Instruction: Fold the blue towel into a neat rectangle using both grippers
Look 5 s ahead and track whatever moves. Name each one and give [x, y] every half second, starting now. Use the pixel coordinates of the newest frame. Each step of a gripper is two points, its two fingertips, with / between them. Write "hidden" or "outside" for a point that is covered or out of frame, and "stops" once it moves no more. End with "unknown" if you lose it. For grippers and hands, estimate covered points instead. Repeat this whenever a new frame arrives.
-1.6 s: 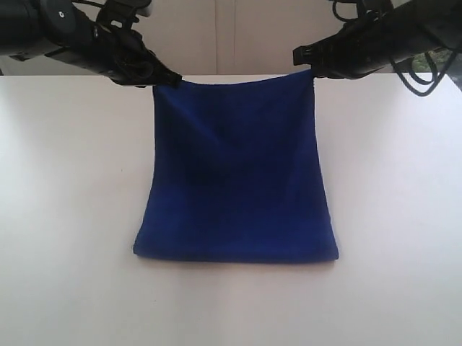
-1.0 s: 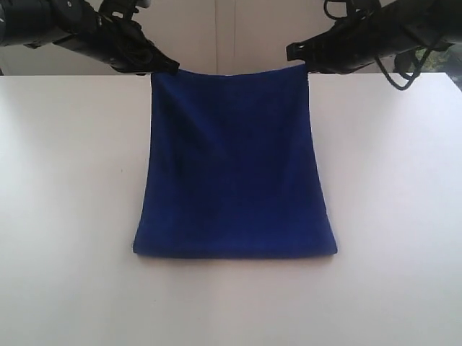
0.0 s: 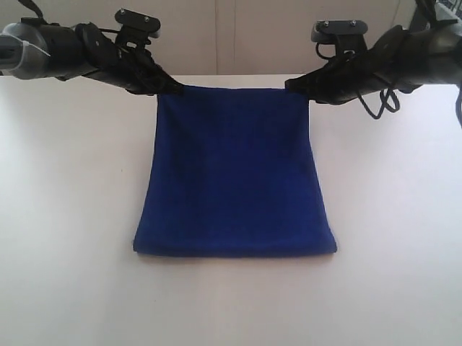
blue towel: [234, 177] [234, 179] [234, 181] [234, 184] [235, 186] stops
robot's left gripper: [164, 84]/[166, 84] [168, 92]/[170, 92] [168, 100]/[170, 101] [161, 97]/[181, 103] [164, 88]/[165, 88] [169, 118]/[171, 118] [170, 117]/[171, 117] [164, 101]/[166, 101] [172, 122]/[173, 122] [172, 122]/[173, 122] [160, 81]/[162, 81]
robot's right gripper: [309, 95]/[309, 95] [308, 101]/[308, 101] [309, 111]/[309, 111] [303, 113]/[318, 113] [288, 92]/[289, 92] [288, 116]/[288, 116] [291, 116]/[292, 116] [292, 104]/[292, 104] [292, 115]/[292, 115] [301, 125]/[301, 125] [301, 92]/[301, 92]

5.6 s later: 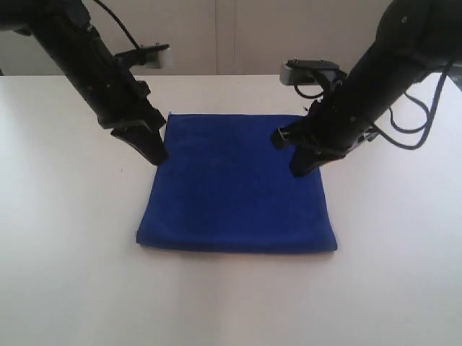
robot's left gripper: [162, 158]/[163, 159] [167, 210]/[169, 211] [159, 234]/[161, 234] [159, 235]/[161, 235] [159, 234]/[161, 235] [158, 213]/[160, 214] [139, 207]/[140, 209] [153, 211]/[150, 231] [156, 215]/[150, 243] [156, 230]/[150, 258] [156, 233]/[149, 261]
robot's right gripper: [291, 173]/[291, 173] [285, 214]/[285, 214] [287, 232]/[287, 232] [313, 240]/[313, 240] [329, 241]/[329, 241] [331, 208]/[331, 208] [338, 226]/[340, 223] [323, 254]/[323, 236] [322, 249]/[321, 227] [325, 256]/[324, 231] [326, 265]/[324, 241]

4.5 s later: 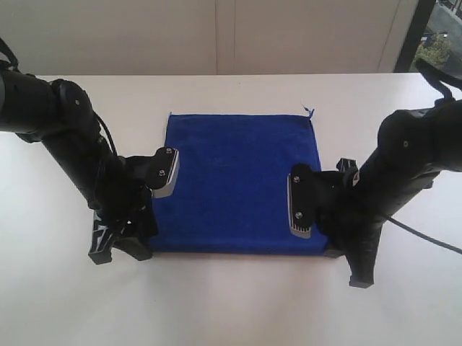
blue towel: [239, 187] [239, 187] [248, 197] [250, 199] [250, 200] [247, 202] [241, 204] [230, 210] [226, 203] [226, 190] [227, 178]
robot's left gripper: [156, 231]/[150, 258] [156, 234]/[149, 260] [149, 251]/[149, 254] [149, 242]/[148, 245] [163, 234]/[154, 257] [162, 248]/[153, 270] [158, 258]/[156, 262] [127, 282]/[125, 286] [137, 218]/[138, 222] [148, 152]/[149, 155] [149, 129]/[152, 132]
robot's right gripper: [326, 257]/[324, 232] [326, 265]/[324, 241] [328, 261]/[327, 255] [336, 268]/[336, 266] [335, 266]/[335, 265] [334, 265]/[334, 263] [332, 264]/[332, 262] [334, 270]/[334, 268] [321, 213]/[321, 211] [302, 156]/[303, 155] [297, 133]/[298, 132]

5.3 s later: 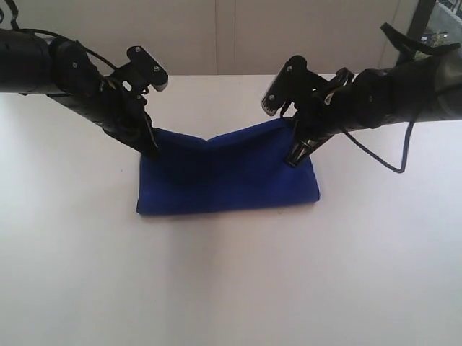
blue towel: [227, 172] [219, 166] [217, 162] [220, 168] [220, 169] [220, 169] [220, 169] [220, 169] [220, 169] [223, 169] [234, 171]
robot's left gripper: [153, 131]/[155, 133] [141, 126]/[144, 128] [142, 119]/[145, 121] [134, 112]/[153, 128] [136, 119]/[146, 128] [111, 105]/[114, 105] [159, 159]/[161, 158] [149, 190]/[151, 190] [143, 198]/[145, 198] stops
robot's right gripper: [292, 127]/[293, 126] [287, 130]/[288, 130] [286, 129]/[287, 128] [280, 137]/[293, 120] [285, 123]/[293, 116] [315, 122]/[315, 122] [273, 158]/[273, 158] [269, 181]/[270, 181] [271, 186]/[271, 186] [295, 189]/[295, 189] [305, 182]/[305, 182]

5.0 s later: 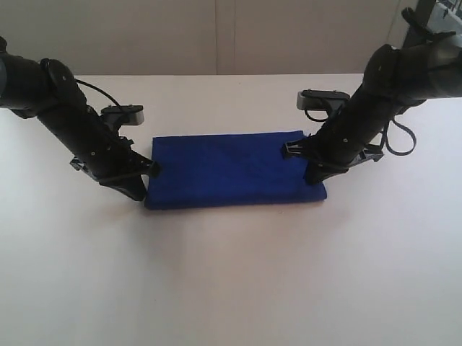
robot's left gripper: [142, 197]/[144, 197] [133, 176]/[135, 176] [132, 178]/[134, 178] [129, 171]/[131, 171] [129, 171]/[131, 171] [129, 171]/[131, 171] [127, 169]/[130, 169] [53, 154]/[56, 154] outside outside outside
robot's right gripper: [305, 182]/[305, 182] [316, 183]/[317, 183] [321, 189]/[321, 189] [328, 182]/[328, 182] [324, 190]/[324, 190] [318, 196]/[318, 196] [326, 185]/[326, 185] [366, 154]/[366, 154] [423, 138]/[423, 138] outside outside

